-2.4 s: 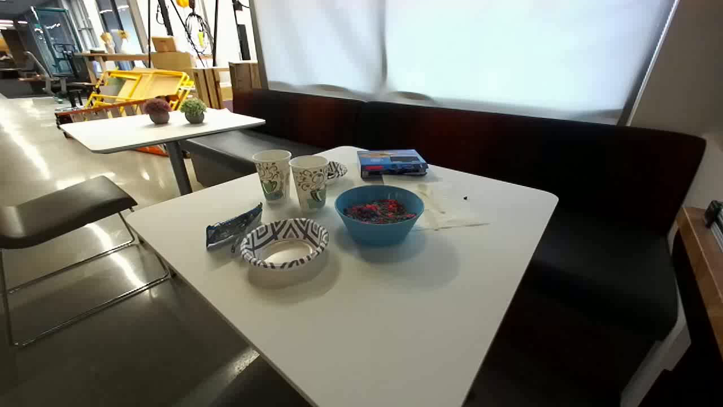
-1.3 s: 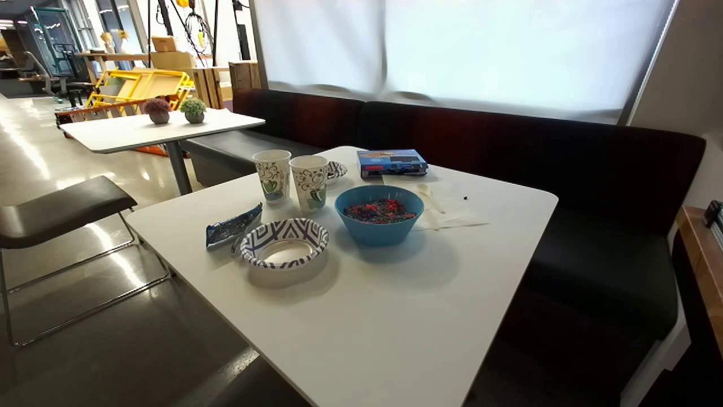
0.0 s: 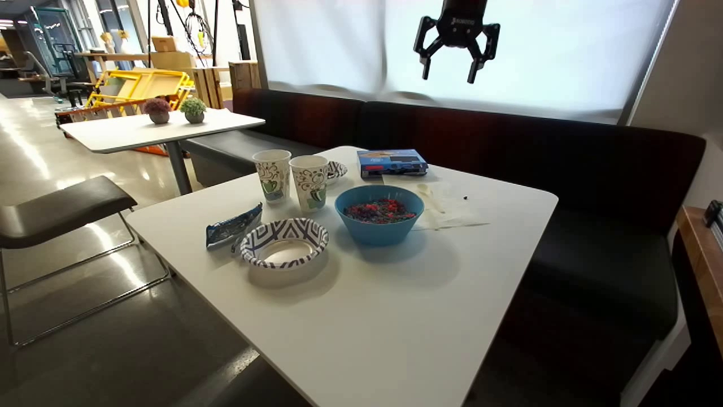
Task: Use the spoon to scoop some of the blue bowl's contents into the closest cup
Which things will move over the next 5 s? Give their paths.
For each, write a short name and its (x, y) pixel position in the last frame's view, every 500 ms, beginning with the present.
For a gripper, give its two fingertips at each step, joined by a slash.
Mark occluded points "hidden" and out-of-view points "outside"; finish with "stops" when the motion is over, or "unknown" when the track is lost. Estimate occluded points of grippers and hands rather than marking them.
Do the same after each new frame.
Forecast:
white plastic spoon: (430, 198) (430, 198) (430, 198) (430, 198) (430, 198) (430, 198) (430, 198) (430, 197) (427, 192) (431, 186) (434, 179)
gripper: (469, 83)/(427, 80) (446, 120)/(408, 119) (441, 136)/(405, 139) (439, 144)/(403, 147) (436, 181)/(402, 185) (437, 188)/(404, 190) (445, 188)/(412, 192) (434, 192)/(414, 195) (427, 194)/(422, 195) (439, 186)/(433, 186) (448, 167)/(442, 168)

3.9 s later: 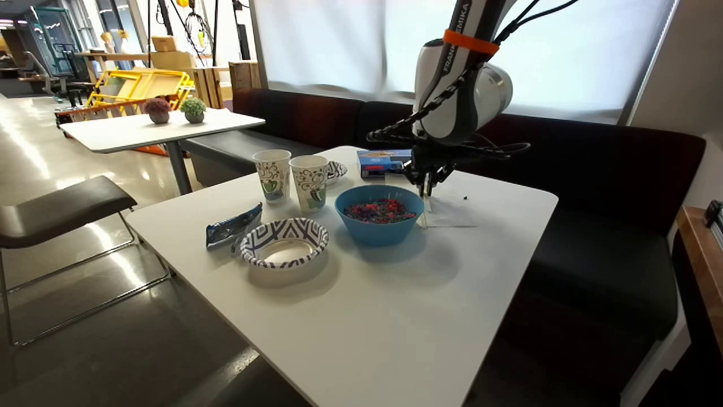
white plastic spoon: (427, 193) (430, 186) (433, 180) (435, 176) (433, 184) (431, 192) stops
gripper: (428, 195)/(422, 195) (435, 189)/(430, 190) (449, 167)/(444, 168) (436, 176)/(430, 177) (437, 182)/(431, 183) (442, 181)/(427, 185) (450, 188)/(417, 190) stops

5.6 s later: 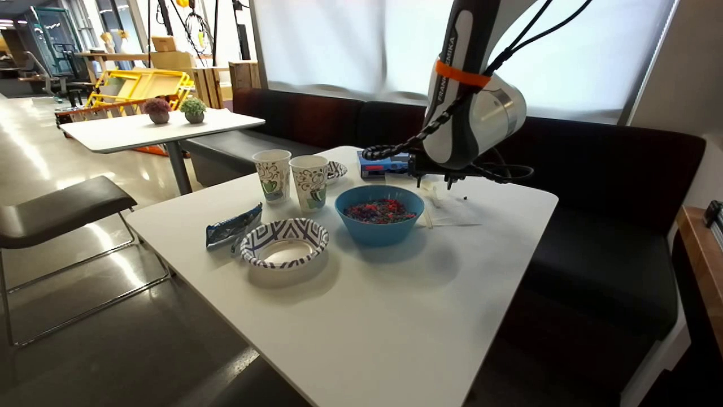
white plastic spoon: (434, 196) (435, 192) (436, 188) (438, 181) (442, 161) (441, 166) (438, 175) (431, 179) (419, 179) (413, 190) (409, 203)
gripper: (447, 188)/(419, 187) (440, 190)/(421, 190) (434, 192)/(428, 192) (439, 176)/(434, 176) (442, 159)/(437, 160) (444, 150)/(440, 152) (443, 171)/(439, 174) (425, 181)/(421, 184) (417, 177)/(413, 180) (410, 189)/(406, 191) (409, 207)/(405, 209)

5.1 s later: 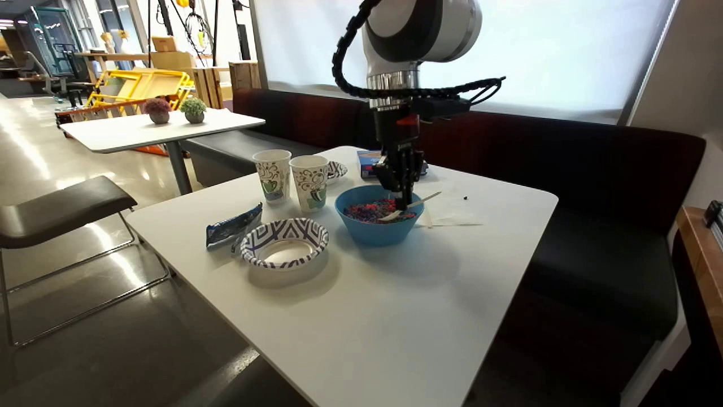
white plastic spoon: (408, 207) (400, 206) (398, 209) (398, 211) (403, 211) (409, 210) (416, 208) (411, 184) (408, 162) (404, 156) (377, 135)
spoonful of small colorful pieces: (381, 215) (378, 215) (376, 215) (376, 216) (379, 216) (384, 213) (389, 208) (385, 183) (381, 158) (378, 152) (352, 133)
gripper: (407, 208)/(403, 210) (398, 207)/(395, 209) (390, 210)/(387, 213) (391, 211)/(389, 214) (395, 212)/(394, 215) (401, 209)/(400, 212) (409, 207)/(408, 210) (406, 184)/(405, 187) (402, 161)/(401, 164) (399, 154)/(398, 157) (373, 133)/(372, 136)

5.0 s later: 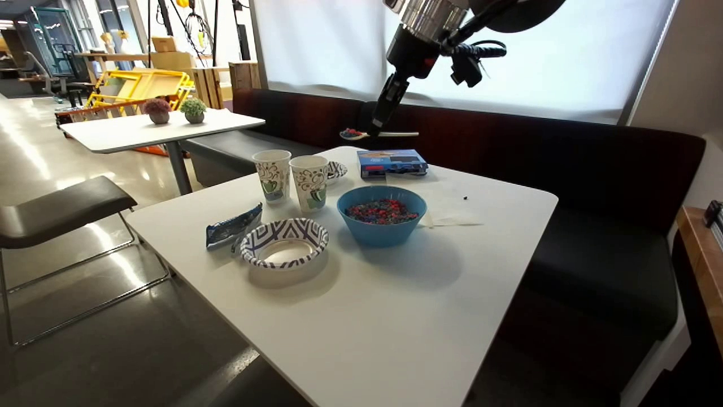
white plastic spoon: (377, 135) (361, 124) (343, 126) (332, 137) (330, 148) (332, 151) (334, 149) (334, 146) (334, 144) (335, 139) (336, 133)
spoonful of small colorful pieces: (352, 133) (337, 123) (320, 125) (310, 137) (309, 148) (312, 153) (313, 153) (315, 152) (316, 152) (316, 154) hidden
gripper: (373, 133)/(372, 136) (359, 123)/(357, 125) (339, 124)/(337, 127) (329, 136)/(327, 139) (327, 147)/(325, 149) (329, 152)/(327, 154) (330, 149)/(328, 152) (332, 148)/(331, 152) (330, 144)/(330, 148) (332, 139)/(332, 144) (331, 132)/(331, 137)

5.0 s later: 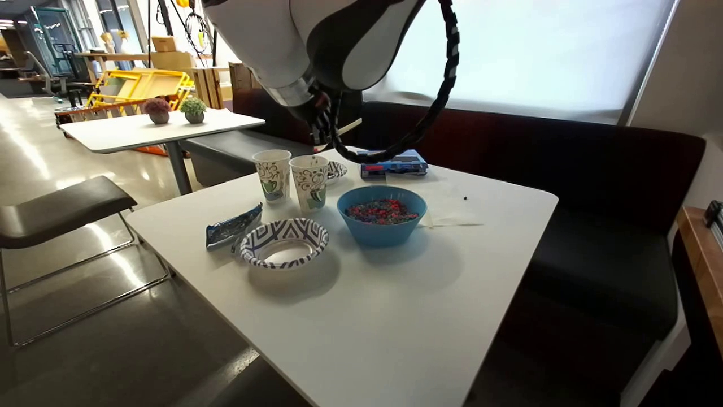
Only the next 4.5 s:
white plastic spoon: (336, 133) (336, 127) (366, 136) (398, 145) (400, 145) (401, 148) (415, 166) (424, 179) (429, 185) (429, 190)
gripper: (331, 132)/(331, 137) (331, 123)/(331, 129) (351, 121)/(350, 126) (392, 142)/(390, 146) (396, 143)/(394, 147) (398, 146)/(395, 149) (412, 164)/(410, 167) (418, 179)/(416, 181) (429, 186)/(427, 188) (429, 182)/(423, 185)

